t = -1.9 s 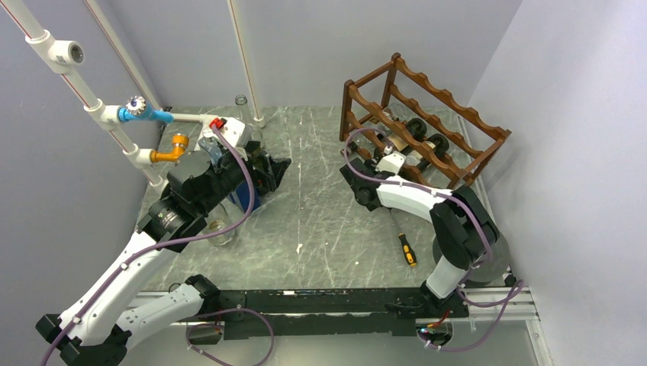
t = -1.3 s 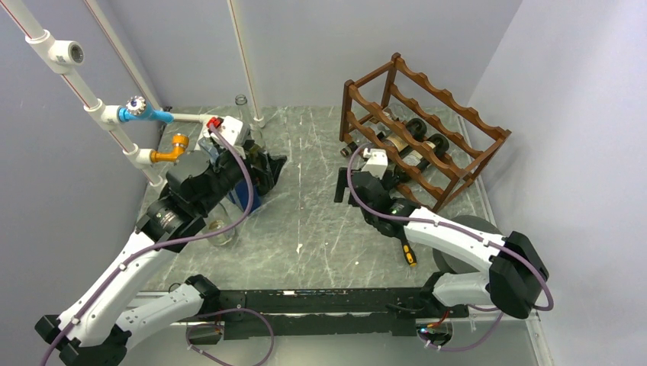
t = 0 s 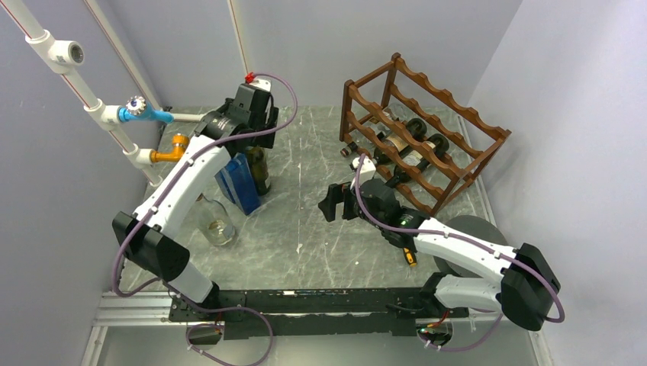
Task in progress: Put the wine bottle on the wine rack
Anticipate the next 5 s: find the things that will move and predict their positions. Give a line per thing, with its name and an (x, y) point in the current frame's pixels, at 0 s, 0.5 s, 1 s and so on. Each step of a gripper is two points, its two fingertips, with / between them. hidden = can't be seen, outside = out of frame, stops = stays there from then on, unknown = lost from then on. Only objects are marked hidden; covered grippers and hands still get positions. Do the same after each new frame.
olive green wine bottle: (258, 167) (267, 168) (301, 178) (308, 193) (315, 195) (324, 201) (337, 211) (347, 223) (346, 226) stops
robot's left gripper: (236, 134)/(264, 139) (256, 140)/(266, 142) (290, 159)/(299, 162) (288, 192)/(298, 195) (290, 223)/(299, 227) (299, 241)/(307, 246) (307, 249)/(318, 257) (306, 240)/(327, 259) (280, 162)/(309, 183) (253, 157)/(286, 177) (252, 157)/(285, 177)
robot's right gripper: (320, 203)/(345, 196) (327, 199)/(354, 193) (334, 193)/(361, 196) (331, 193)/(356, 207) (323, 202)/(345, 219) (330, 200)/(354, 215) (333, 199)/(359, 211) (332, 211)/(359, 221) (338, 216)/(364, 229) (345, 217)/(364, 229) (347, 214)/(365, 228)

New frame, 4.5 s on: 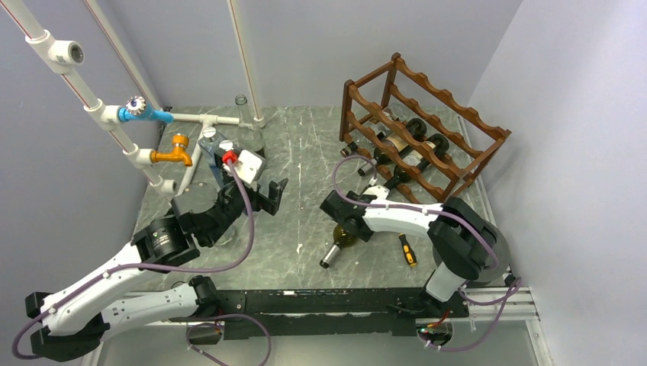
olive green wine bottle: (349, 228) (352, 227) (362, 229) (373, 229) (384, 226) (389, 223) (392, 222) (394, 221) (390, 219) (389, 214) (398, 207)
robot's right gripper: (345, 217)/(364, 229) (347, 214)/(366, 228) (363, 216)/(381, 232) (373, 214)/(391, 230) (385, 213)/(403, 229) (387, 211)/(404, 227) (392, 210)/(410, 225) (393, 206)/(414, 223) (387, 204)/(412, 220) (363, 216)/(389, 231) (336, 226)/(357, 243)

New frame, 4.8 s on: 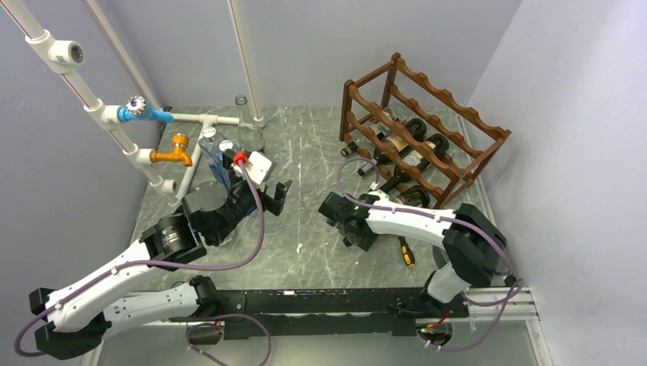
olive green wine bottle: (397, 207) (398, 206) (398, 206) (399, 206) (399, 206) (406, 199) (423, 188) (430, 183) (439, 178) stops
robot's right gripper: (338, 223)/(361, 240) (338, 232)/(356, 248) (351, 233)/(360, 242) (355, 231)/(366, 241) (348, 233)/(358, 243) (360, 230)/(368, 237) (385, 219)/(391, 225) (394, 216)/(400, 221) (403, 207)/(409, 212) (408, 208)/(414, 213) (409, 208)/(415, 212)

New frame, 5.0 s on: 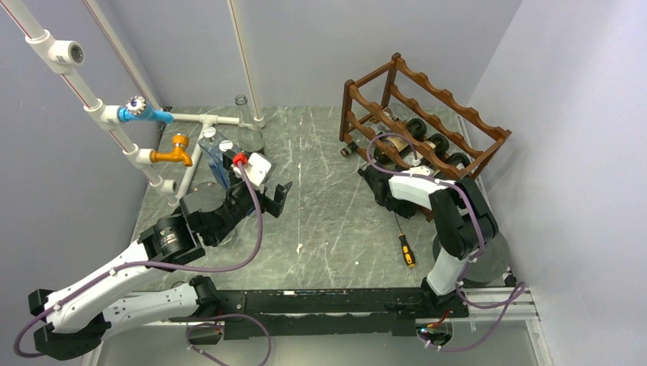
robot's left gripper: (260, 160)/(291, 182) (260, 160)/(291, 182) (260, 160)/(291, 182) (260, 160)/(291, 182) (259, 160)/(290, 183) (258, 160)/(290, 183) (250, 161)/(283, 181) (192, 172)/(232, 178) (198, 175)/(234, 180) (212, 150)/(248, 157) (215, 144)/(244, 149)
robot's right gripper: (409, 208)/(415, 212) (413, 207)/(420, 211) (410, 203)/(424, 210) (389, 193)/(415, 201) (407, 170)/(441, 180) (443, 151)/(476, 166) (406, 145)/(438, 150) (359, 150)/(383, 147) (349, 166)/(370, 161) (344, 169)/(365, 165) (339, 172)/(360, 168)

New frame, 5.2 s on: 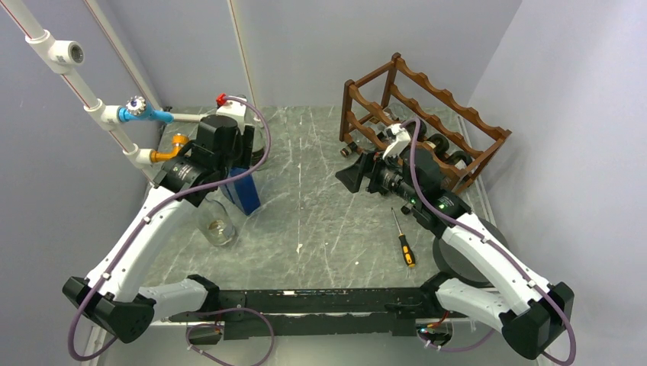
square blue glass bottle: (239, 179) (247, 180) (265, 186) (283, 197) (301, 209) (313, 219) (316, 216) (316, 212) (309, 206) (295, 203) (293, 205)
robot's left gripper: (218, 146)/(243, 150) (229, 147)/(241, 149) (249, 157)/(261, 157) (252, 175)/(263, 174) (244, 198)/(271, 201) (269, 219)/(290, 208) (281, 239)/(298, 218) (290, 233)/(300, 216) (276, 206)/(290, 198) (262, 199)/(279, 201) (263, 204)/(280, 208)
robot's right gripper: (337, 173)/(359, 169) (320, 185)/(343, 177) (290, 209)/(311, 189) (269, 206)/(284, 187) (293, 217)/(299, 200) (304, 222)/(309, 205) (306, 220)/(310, 203) (306, 219)/(312, 198) (309, 240)/(322, 210) (306, 210)/(332, 206) (307, 183)/(326, 203)

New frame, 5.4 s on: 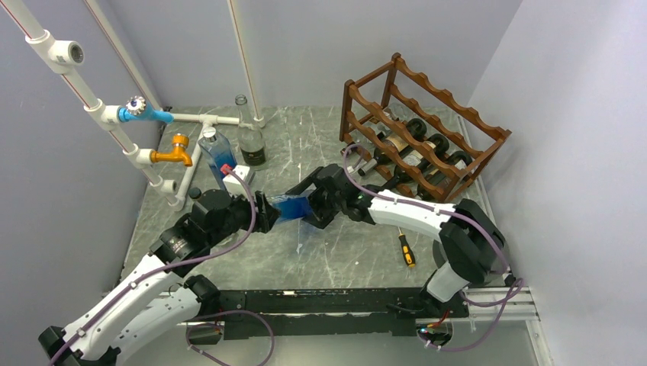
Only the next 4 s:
square blue glass bottle: (292, 207) (291, 206) (291, 205) (294, 204) (299, 203) (304, 202) (310, 205) (316, 206) (329, 200)
robot's left gripper: (262, 206)/(280, 211) (262, 206)/(280, 211) (263, 206)/(281, 211) (266, 204)/(284, 209) (268, 202)/(288, 205) (272, 212)/(298, 222) (280, 211)/(307, 214) (289, 212)/(315, 215) (275, 200)/(302, 203)
robot's right gripper: (288, 193)/(303, 217) (287, 192)/(300, 215) (283, 190)/(294, 217) (284, 186)/(291, 212) (285, 187)/(290, 204) (297, 191)/(306, 206) (303, 195)/(313, 206) (308, 197)/(318, 209) (321, 190)/(334, 196)

